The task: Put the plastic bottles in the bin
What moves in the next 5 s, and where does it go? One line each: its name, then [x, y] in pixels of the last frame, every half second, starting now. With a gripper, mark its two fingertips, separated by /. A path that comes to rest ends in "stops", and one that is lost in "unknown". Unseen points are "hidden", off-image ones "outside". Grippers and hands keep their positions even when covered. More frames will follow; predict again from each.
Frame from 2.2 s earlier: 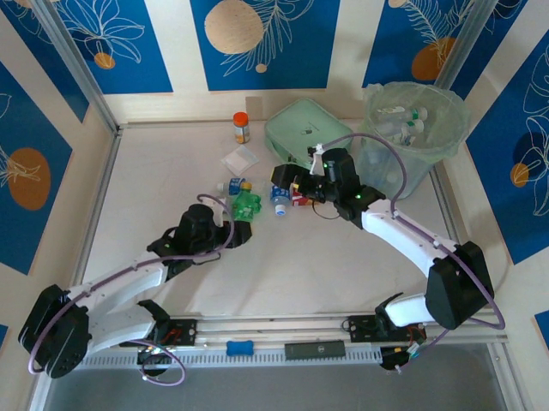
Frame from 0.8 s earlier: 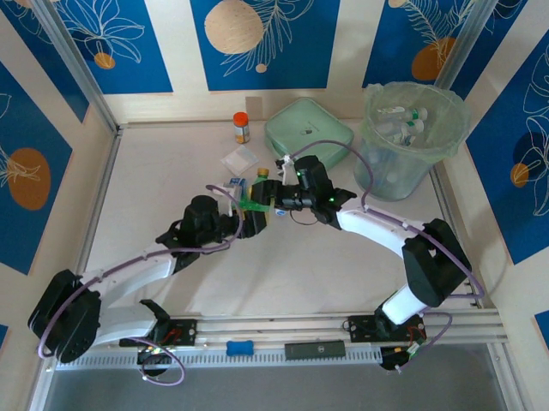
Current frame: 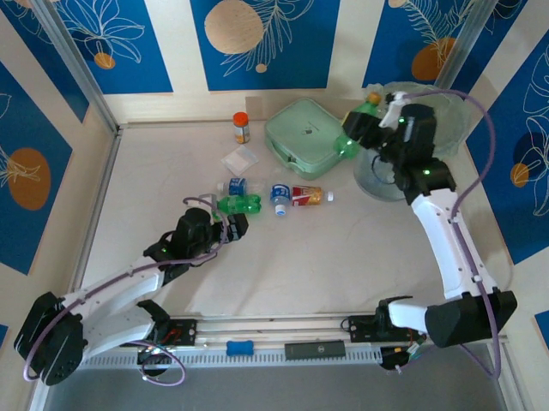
green soda bottle: [358, 128] [386, 120] [414, 113] [417, 128] [424, 141] stops
green soda bottle: [201, 233] [201, 233] [201, 233] [201, 233] [201, 233] [201, 233] [201, 233] [204, 232] [208, 231] [214, 229] [226, 205]
robot's left gripper: [217, 221]/[243, 217] [220, 226]/[246, 222] [219, 223]/[244, 219] [217, 224]/[243, 220] [206, 220]/[233, 214] [182, 219]/[209, 210] [187, 226]/[213, 219] [192, 231]/[218, 226] [198, 239]/[220, 237] [206, 238]/[222, 238] [221, 212]/[234, 211]
robot's right gripper: [348, 118]/[364, 123] [413, 88]/[428, 99] [414, 100]/[427, 112] [413, 104]/[431, 124] [413, 89]/[435, 107] [322, 144]/[348, 153] [302, 163]/[328, 169] [296, 165]/[322, 171] [295, 165]/[321, 171] [296, 163]/[322, 170] [289, 161]/[312, 169]

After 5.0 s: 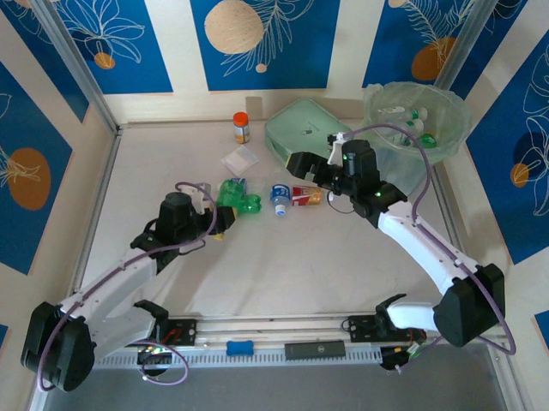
green soda bottle: [226, 205] [243, 201] [250, 204] [250, 204] [303, 169] [378, 113] [410, 101] [402, 108] [408, 110] [413, 111] [415, 111]
robot's left gripper: [220, 213]/[233, 212] [240, 206]/[250, 208] [245, 211]/[256, 215] [241, 211]/[258, 215] [194, 214]/[221, 208] [190, 228]/[217, 218] [197, 233]/[223, 224] [198, 234]/[224, 225] [199, 227]/[225, 220] [203, 201]/[230, 196] [220, 194]/[245, 194]
robot's right gripper: [290, 161]/[313, 169] [256, 180]/[276, 184] [246, 188]/[262, 191] [248, 189]/[260, 191] [299, 152]/[314, 156] [394, 81]/[411, 90] [427, 81]/[442, 93] [415, 85]/[431, 103] [431, 77]/[454, 98] [355, 130]/[381, 142] [313, 176]/[338, 182]

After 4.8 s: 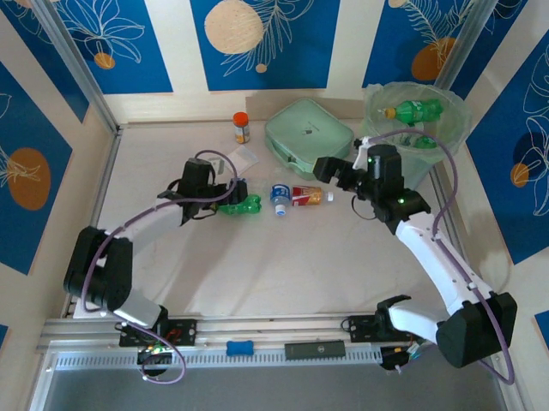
green soda bottle: [238, 205] [238, 205] [240, 210] [244, 214] [247, 217] [249, 219] [257, 207] [264, 211] [267, 211] [310, 182] [364, 144]
robot's left gripper: [216, 191]/[242, 189] [226, 191]/[250, 193] [230, 200]/[253, 201] [232, 211]/[255, 214] [237, 216]/[255, 219] [243, 218]/[256, 221] [254, 207]/[264, 210] [260, 210]/[269, 213] [261, 211]/[273, 214] [233, 208]/[255, 208] [208, 226]/[233, 219]
robot's right gripper: [319, 163]/[345, 170] [312, 175]/[337, 182] [310, 174]/[336, 181] [308, 173]/[333, 181] [307, 173]/[332, 181] [306, 174]/[330, 182] [278, 187]/[300, 194] [263, 188]/[280, 197] [263, 189]/[273, 195] [298, 169]/[309, 174] [375, 98]/[390, 104]

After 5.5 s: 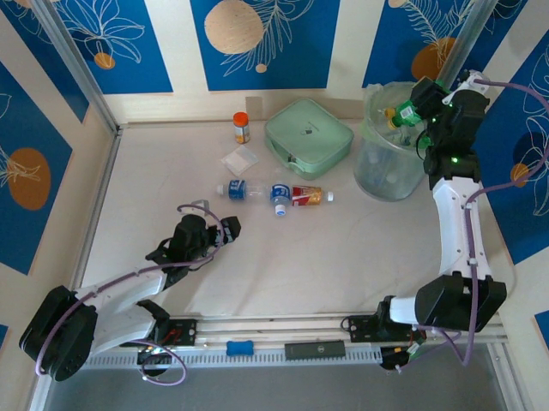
green soda bottle: [417, 107] [416, 125] [417, 136] stops
bottle with red and orange label: [311, 196] [311, 196] [311, 196] [311, 196] [311, 196] [311, 196] [311, 196] [316, 203] [321, 210] [325, 216] [324, 216]
robot's left gripper: [209, 225]/[234, 220] [210, 227]/[235, 221] [212, 226]/[237, 221] [209, 223]/[234, 216] [189, 216]/[214, 207] [184, 219]/[208, 209] stops
robot's right gripper: [427, 83]/[443, 94] [421, 103]/[434, 115] [431, 104]/[452, 128] [386, 102]/[412, 117] [305, 174]/[330, 179] [282, 182]/[308, 174] [283, 192]/[307, 183] [290, 208]/[314, 197] [299, 205]/[328, 201] [309, 204]/[338, 209] [313, 211]/[338, 218]

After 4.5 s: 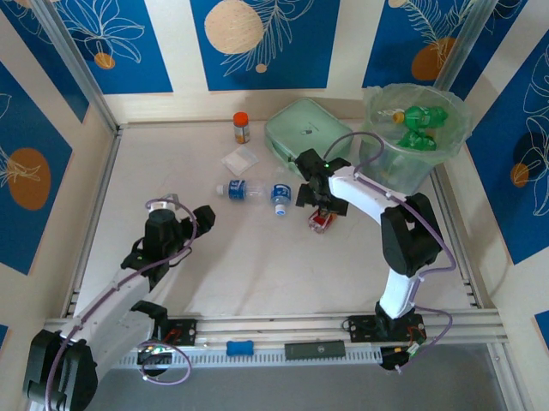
bottle with red and orange label: [325, 216] [324, 216] [322, 215] [335, 159] [347, 104] [381, 94] [388, 105] [385, 112] stops
robot's left gripper: [184, 220]/[208, 209] [184, 220]/[208, 209] [184, 220]/[208, 209] [184, 220]/[208, 209] [193, 223]/[216, 213] [202, 219]/[225, 213] [210, 222]/[232, 217] [210, 220]/[233, 215] [192, 213]/[214, 202] [180, 220]/[200, 206] [174, 225]/[195, 211]
robot's right gripper: [309, 204]/[338, 209] [313, 211]/[338, 218] [315, 213]/[333, 218] [312, 201]/[328, 204] [338, 105]/[350, 111] [380, 84]/[392, 92] [379, 106]/[395, 113] [377, 98]/[404, 107] [315, 136]/[343, 138] [282, 186]/[308, 187] [272, 184]/[297, 182]

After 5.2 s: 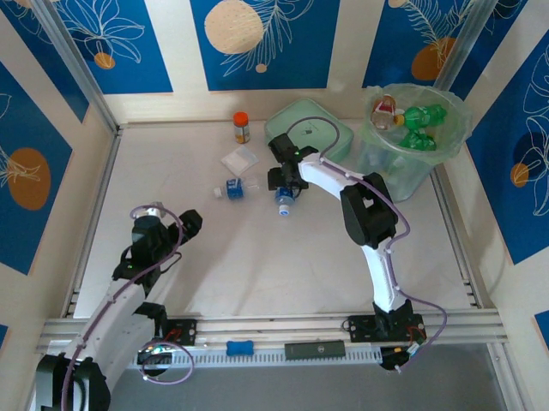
clear water bottle with blue label: [284, 193] [286, 192] [326, 165] [367, 138] [400, 122] [421, 119] [438, 118] [439, 122] [442, 128] hidden [443, 128]
robot's left gripper: [174, 229]/[195, 214] [174, 229]/[195, 214] [183, 228]/[203, 216] [206, 216]/[227, 208] [239, 211]/[262, 212] [237, 211]/[261, 212] [234, 216]/[258, 216] [231, 215]/[256, 216] [223, 206]/[249, 206] [209, 175]/[234, 174] [216, 166]/[239, 166]
robot's right gripper: [277, 185]/[297, 184] [278, 186]/[294, 184] [278, 172]/[293, 171] [330, 124]/[345, 127] [412, 106]/[428, 114] [443, 84]/[461, 92] [435, 108]/[452, 116] [430, 103]/[460, 119] [408, 94]/[442, 108] [314, 154]/[341, 160] [293, 183]/[318, 191]

